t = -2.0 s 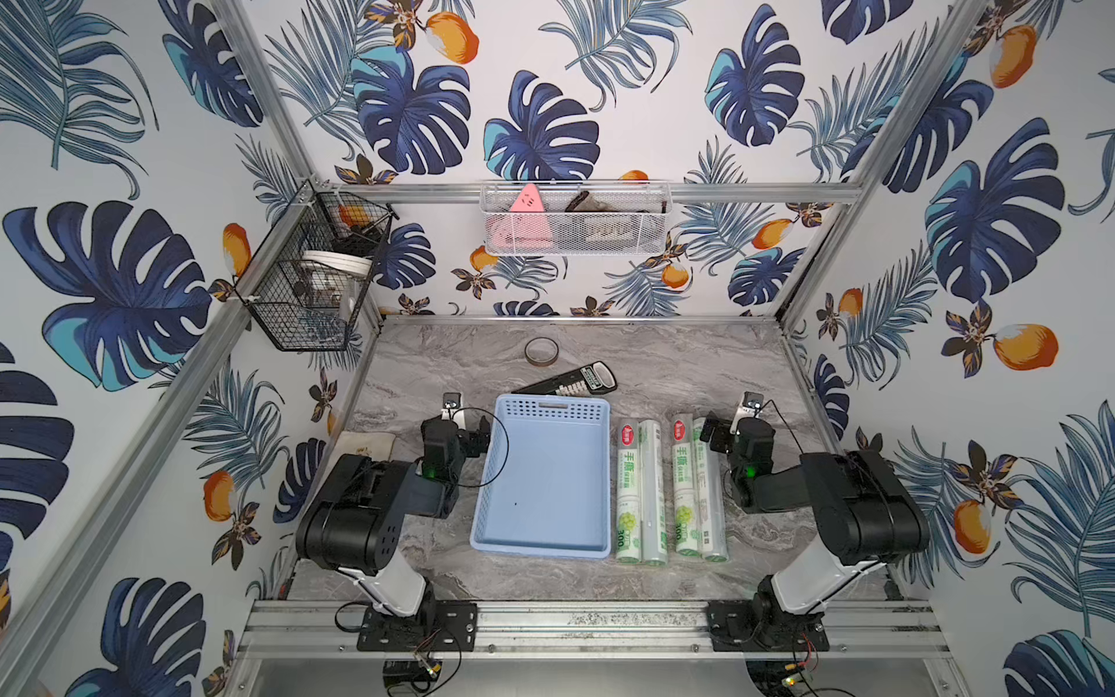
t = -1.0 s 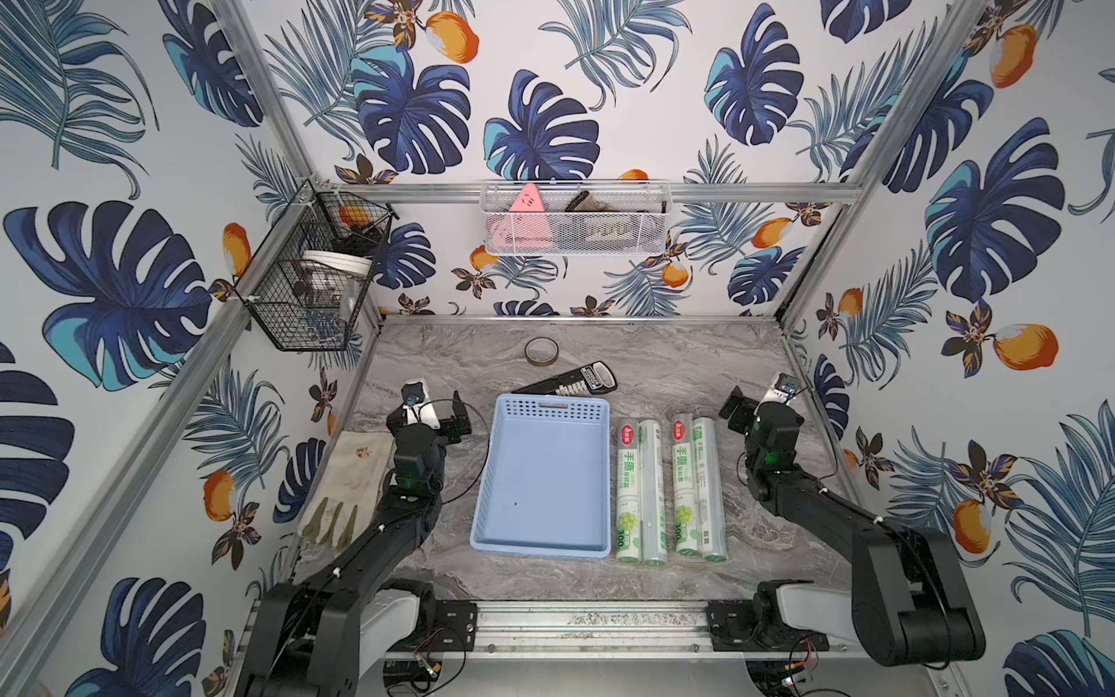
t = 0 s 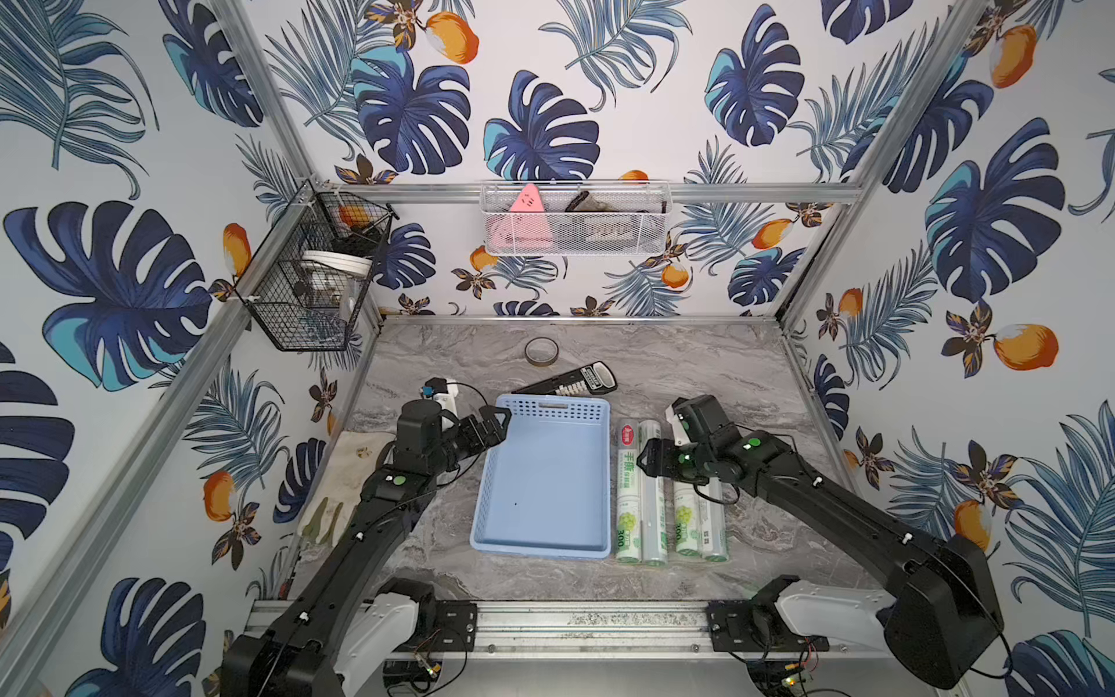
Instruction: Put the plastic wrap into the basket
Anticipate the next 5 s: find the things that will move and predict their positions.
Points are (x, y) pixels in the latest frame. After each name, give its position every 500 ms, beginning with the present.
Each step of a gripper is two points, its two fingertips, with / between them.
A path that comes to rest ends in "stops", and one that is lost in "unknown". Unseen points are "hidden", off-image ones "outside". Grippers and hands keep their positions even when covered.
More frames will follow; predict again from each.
plastic wrap roll with green label: (627, 490) (627, 490) (627, 490) (627, 490) (627, 490) (631, 490) (629, 486) (632, 473) (606, 454) (568, 451) (535, 451)
robot's left gripper: (477, 426)/(510, 412) (545, 460)/(580, 465) (560, 470)/(597, 481) (559, 464)/(596, 475) (557, 463)/(595, 475) (557, 464)/(595, 476) (555, 465)/(593, 477) (551, 459)/(590, 471) (528, 450)/(570, 458) (492, 451)/(537, 451) (454, 450)/(494, 431)
robot's right gripper: (638, 461)/(668, 467) (622, 475)/(651, 478) (620, 481)/(646, 484) (617, 479)/(643, 483) (615, 480)/(640, 484) (615, 484)/(639, 487) (615, 481)/(638, 485) (617, 463)/(640, 468) (591, 445)/(614, 450) (554, 444)/(576, 448) (519, 440)/(540, 445)

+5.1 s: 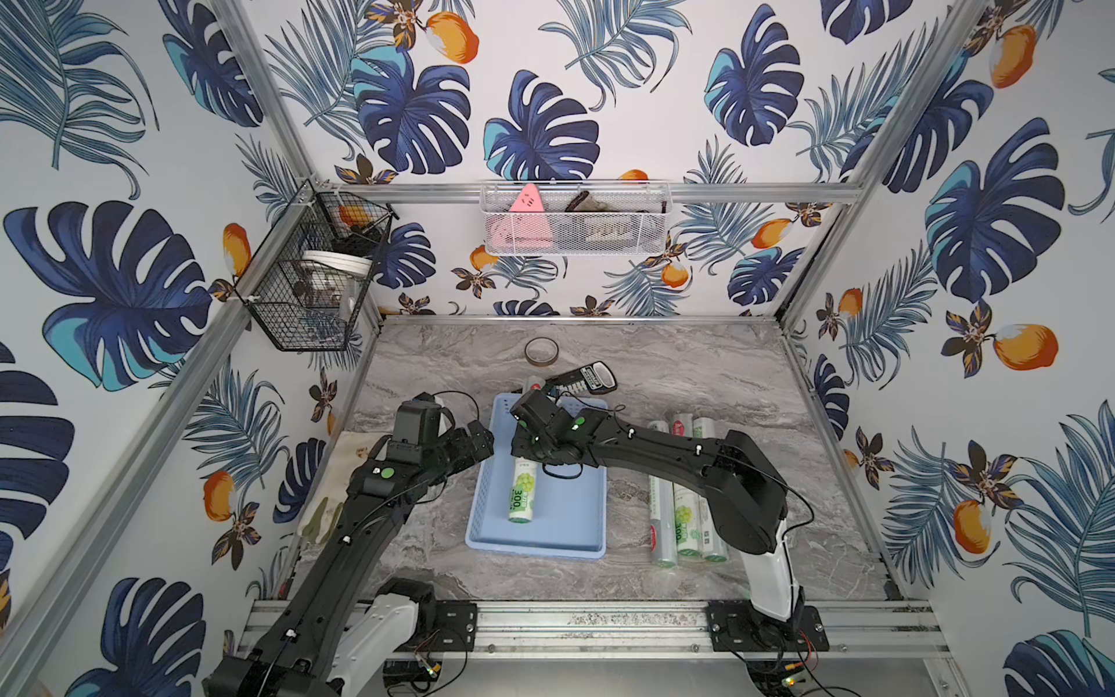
plastic wrap roll with green label: (528, 451) (519, 462) (514, 472) (512, 478) stops
robot's left gripper: (454, 456)/(493, 436) (455, 477)/(492, 454) (453, 473)/(490, 450) (455, 479)/(491, 455) (455, 478)/(491, 455) (455, 478)/(491, 454) (455, 472)/(491, 449) (492, 456)/(525, 442) (591, 471)/(633, 480) (610, 473)/(655, 486) (604, 472)/(649, 483)
robot's right gripper: (513, 443)/(534, 448) (505, 455)/(526, 460) (500, 465)/(521, 470) (494, 474)/(515, 478) (496, 477)/(517, 482) (493, 476)/(516, 482) (496, 467)/(520, 473) (552, 431)/(580, 437) (647, 434)/(674, 445) (654, 463)/(681, 472) (652, 473)/(677, 480)

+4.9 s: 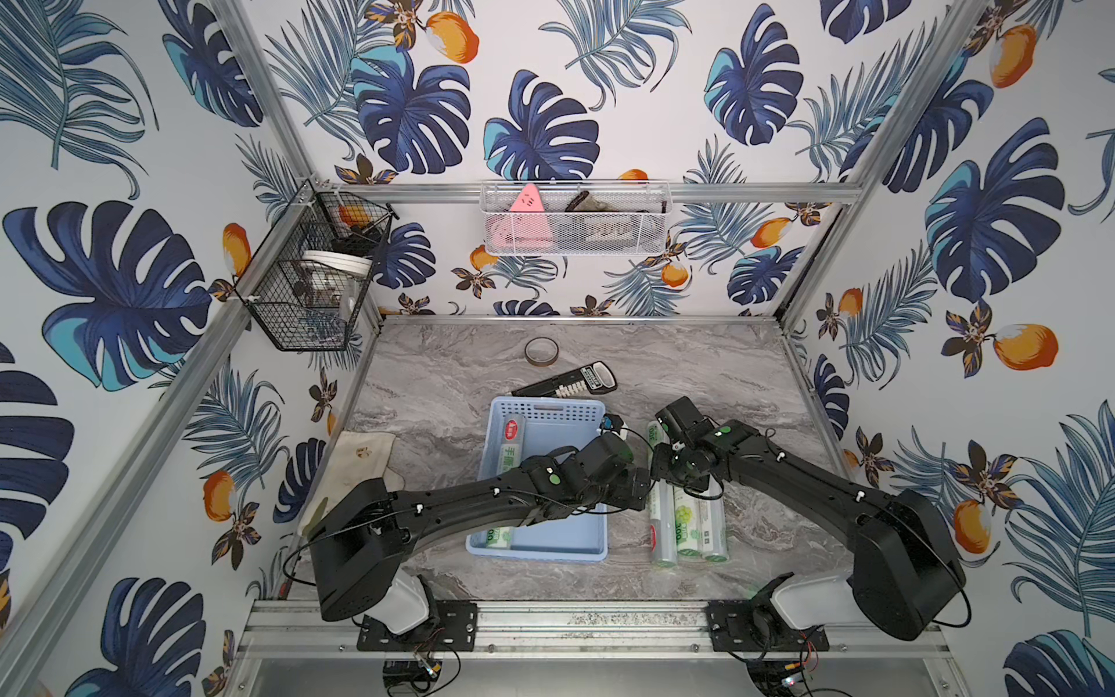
pale plastic wrap roll: (660, 491) (660, 491) (656, 490) (652, 490) (650, 487) (647, 471) (626, 460) (593, 456) (574, 460) (555, 463) (539, 463)
robot's left gripper: (605, 473)/(650, 484) (602, 468)/(647, 479) (600, 468)/(645, 478) (597, 466)/(643, 477) (595, 467)/(641, 477) (583, 463)/(630, 472) (557, 452)/(606, 458) (504, 447)/(554, 446) (477, 455)/(524, 446) stops
robot's right gripper: (652, 471)/(677, 479) (649, 476)/(673, 483) (642, 484)/(666, 489) (635, 488)/(659, 492) (636, 486)/(658, 489) (631, 466)/(654, 470) (610, 456)/(632, 460) (571, 452)/(593, 456) (546, 455)/(567, 460) (536, 463)/(556, 467) (527, 462)/(547, 466)

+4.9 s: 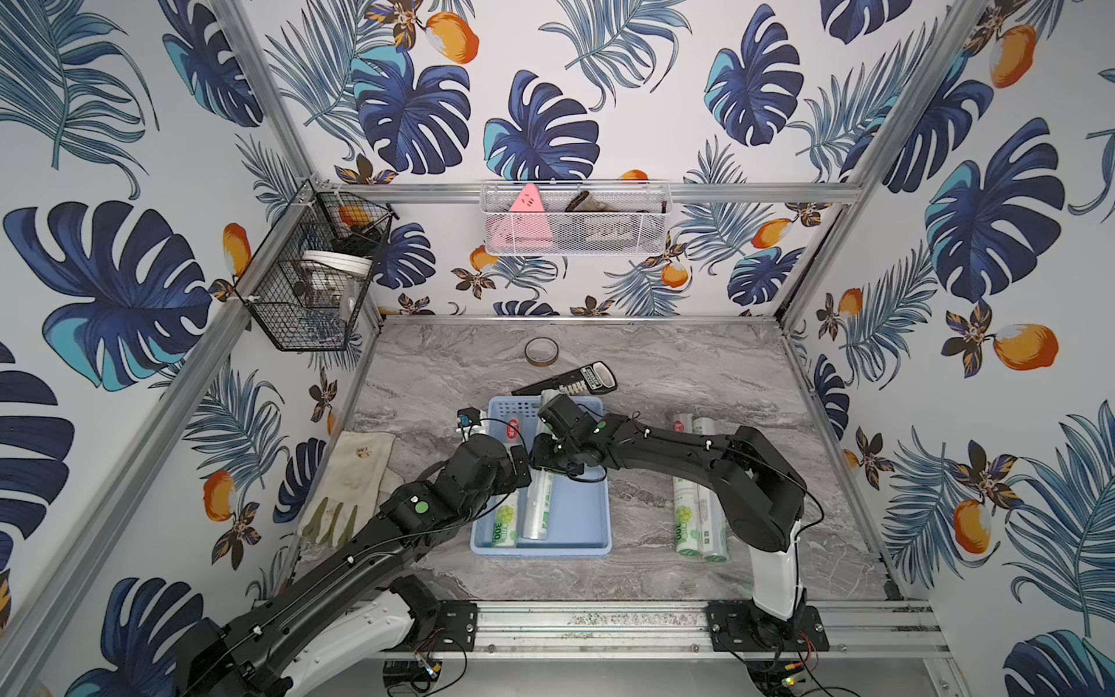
pale plastic wrap roll: (542, 464) (530, 460) (542, 464) (542, 472) (539, 478) (533, 479) (523, 479) (528, 479) stops
robot's left gripper: (480, 460)/(526, 452) (480, 458)/(526, 450) (479, 457)/(525, 449) (478, 458)/(525, 449) (478, 458)/(525, 449) (479, 458)/(526, 450) (481, 458)/(527, 450) (505, 456)/(549, 450) (602, 469)/(645, 479) (632, 480)/(676, 493) (632, 479)/(676, 491)
robot's right gripper: (528, 462)/(548, 466) (516, 460)/(535, 464) (528, 460)/(549, 465) (525, 473)/(546, 477) (524, 479)/(544, 483) (518, 477)/(540, 483) (514, 474)/(536, 479) (563, 441)/(590, 447) (676, 444)/(705, 454) (677, 464)/(703, 472) (673, 467)/(698, 474)

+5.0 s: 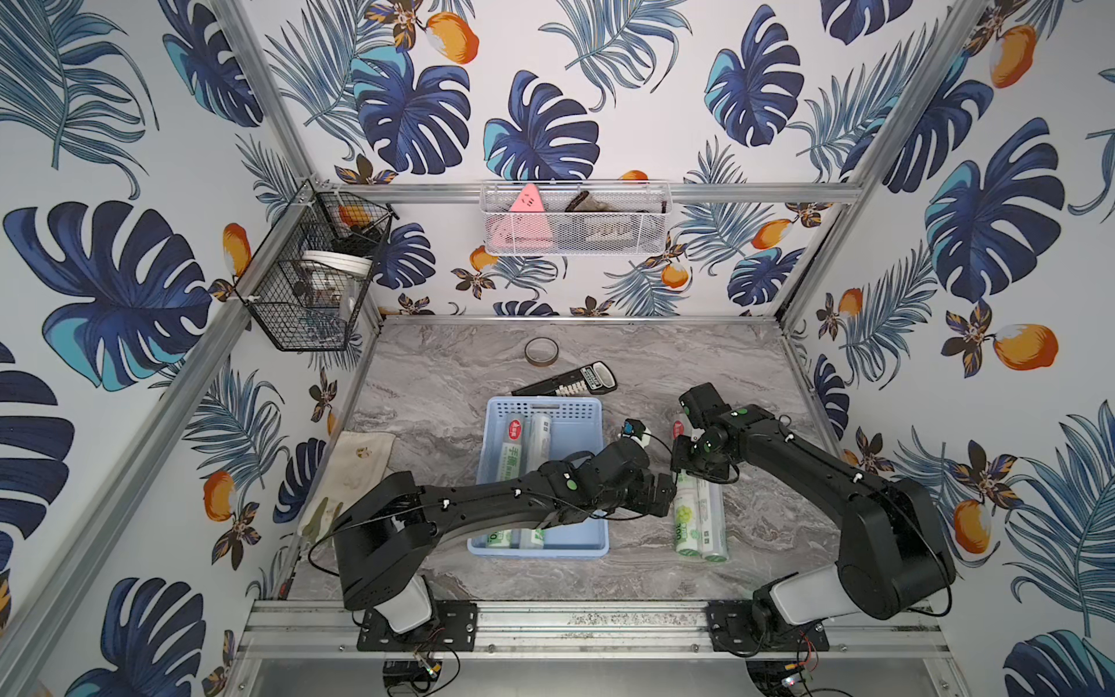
plastic wrap roll with green label: (685, 484) (680, 483) (676, 482) (671, 479) (665, 470) (659, 462) (618, 450) (582, 455) (575, 469) (569, 476) (564, 477)
robot's left gripper: (632, 479)/(676, 491) (632, 479)/(676, 491) (632, 478)/(676, 490) (630, 475)/(675, 486) (626, 472)/(671, 483) (601, 459)/(648, 470) (547, 446)/(594, 450) (513, 445)/(559, 443) stops
robot's right gripper: (673, 467)/(698, 474) (670, 469)/(696, 475) (665, 471)/(690, 475) (658, 474)/(683, 478) (656, 474)/(677, 477) (642, 453)/(664, 456) (601, 443)/(623, 446) (564, 449)/(585, 453) (559, 463)/(580, 466) (554, 472)/(575, 475) (549, 474)/(569, 478)

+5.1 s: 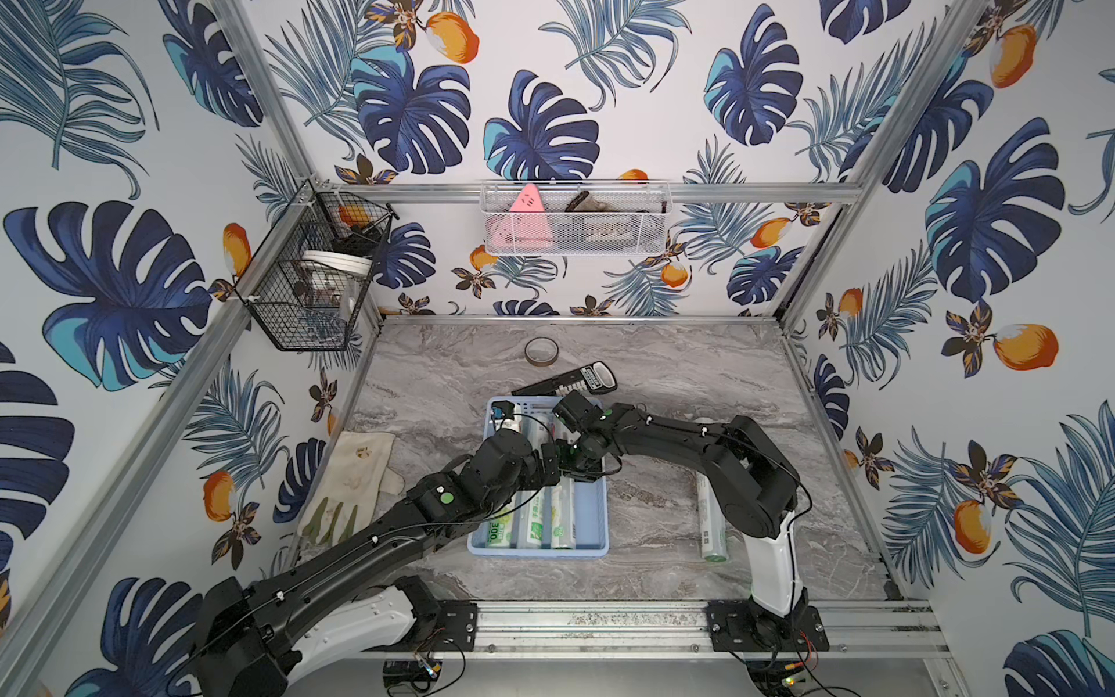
robot's left gripper: (513, 452)/(559, 450) (513, 452)/(559, 450) (514, 453)/(559, 451) (514, 453)/(559, 450) (515, 450)/(560, 448) (545, 452)/(588, 454) (640, 475)/(684, 492) (662, 483)/(706, 502) (657, 479)/(701, 497) stops
robot's right gripper: (548, 475)/(568, 479) (544, 475)/(564, 479) (540, 473)/(563, 478) (534, 470)/(557, 476) (545, 458)/(569, 463) (610, 428)/(637, 434) (703, 448)/(731, 461) (700, 468)/(727, 480) (694, 471)/(721, 483) (690, 475)/(715, 484) (685, 476)/(709, 485)

